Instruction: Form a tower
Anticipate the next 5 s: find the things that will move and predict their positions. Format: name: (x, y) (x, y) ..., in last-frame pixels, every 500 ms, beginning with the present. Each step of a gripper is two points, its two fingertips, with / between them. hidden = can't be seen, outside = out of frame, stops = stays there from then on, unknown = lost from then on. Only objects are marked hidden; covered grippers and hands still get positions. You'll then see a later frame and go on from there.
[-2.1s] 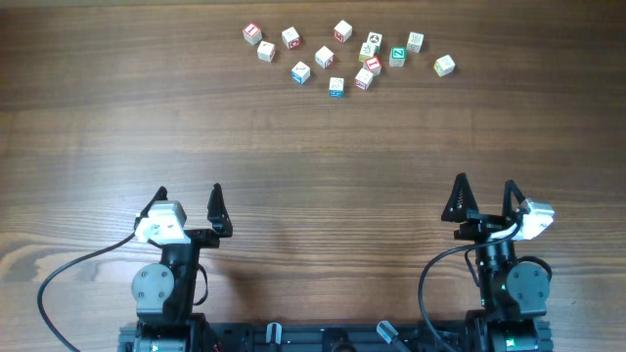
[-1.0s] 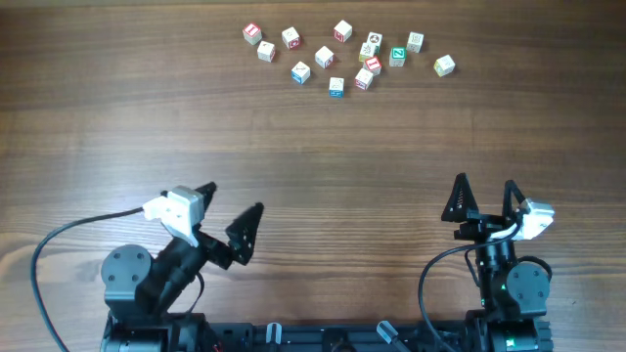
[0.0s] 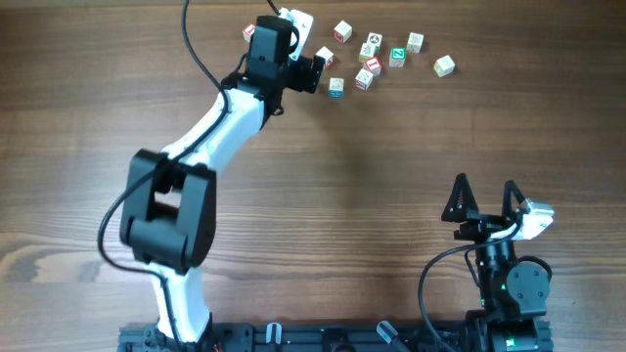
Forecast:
white and blue block marked 2: hidden (300, 72) hidden hidden hidden hidden hidden (340, 141) stops
robot's left gripper: (274, 44)/(316, 62) (285, 70)/(316, 84) (296, 71)/(306, 74) (322, 106)/(335, 106) (326, 142)/(338, 140) (326, 145)/(366, 141) (299, 133)/(349, 132) (231, 149)/(290, 151) (137, 219)/(196, 197) (143, 238)/(196, 210) (258, 114)/(306, 113)

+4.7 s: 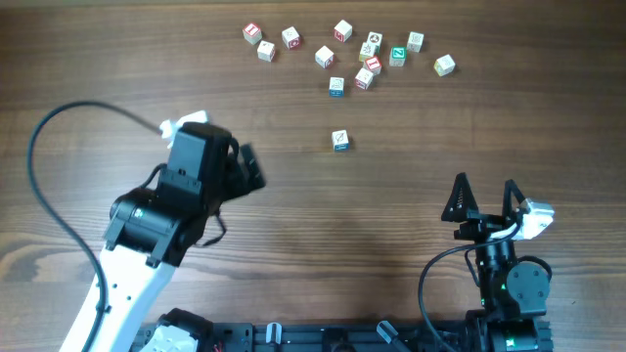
white and blue letter block: (336, 87) (336, 87) hidden hidden hidden hidden hidden hidden (329, 159) stops
robot's left gripper: (198, 176)/(250, 160) (284, 52)/(331, 54) (320, 80)/(352, 84) (330, 87)/(339, 88) (355, 138)/(366, 137) (337, 139)/(346, 136) (305, 161)/(346, 148) (292, 163)/(335, 152) (267, 153)/(317, 140) (182, 196)/(246, 180) (153, 249)/(214, 230)

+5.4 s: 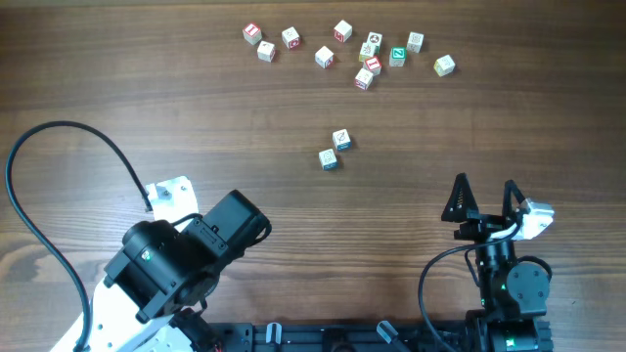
robot's right gripper: (461, 175)/(507, 181) (461, 175)/(507, 181) (457, 174)/(496, 175) (408, 133)/(447, 144) (366, 74)/(406, 89) (349, 63)/(377, 78) (362, 81)/(372, 83) (348, 113)/(360, 112) (335, 137)/(346, 134) stops

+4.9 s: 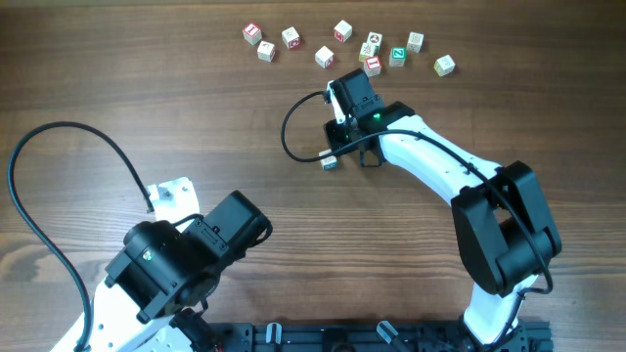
robot's right gripper: (335, 136)/(346, 132) (341, 136)/(352, 132) (342, 133)/(355, 131) (336, 137)/(366, 134) (336, 144)/(366, 140) (342, 139)/(355, 139) (335, 141)/(348, 142) (318, 136)/(362, 127) (332, 152)/(355, 116) (339, 163)/(353, 128) (336, 150)/(347, 122)

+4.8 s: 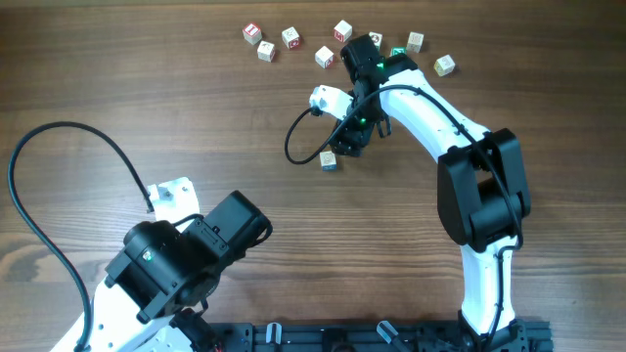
white and blue block marked 2: hidden (339, 144) (339, 144) (339, 144) (339, 144) (339, 144) (335, 143) (330, 142) (325, 141) hidden hidden
robot's right gripper: (337, 152)/(348, 122) (338, 146)/(347, 121) (332, 150)/(347, 114) (325, 98)/(368, 114) (329, 142)/(358, 147) (337, 142)/(348, 143) (327, 137)/(338, 138) (321, 140)/(332, 140) (317, 136)/(335, 137) (322, 140)/(335, 140) (323, 139)/(335, 140)

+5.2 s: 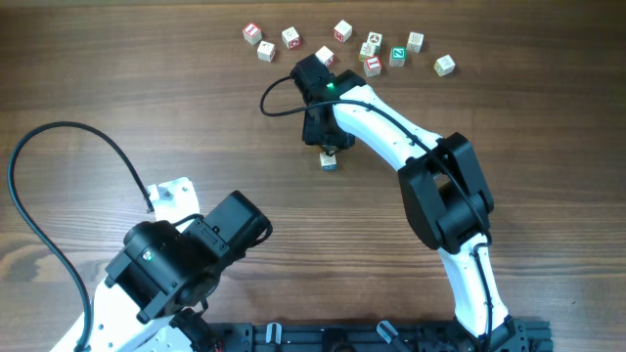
robot's right gripper: (317, 139)/(337, 141) (321, 140)/(333, 140) (306, 140)/(346, 137) (320, 138)/(370, 136) (308, 164)/(345, 160) (323, 163)/(335, 162) (325, 122)/(339, 123) (326, 120)/(339, 120) (325, 118)/(337, 118) (321, 114)/(334, 113) (321, 122)/(334, 121)

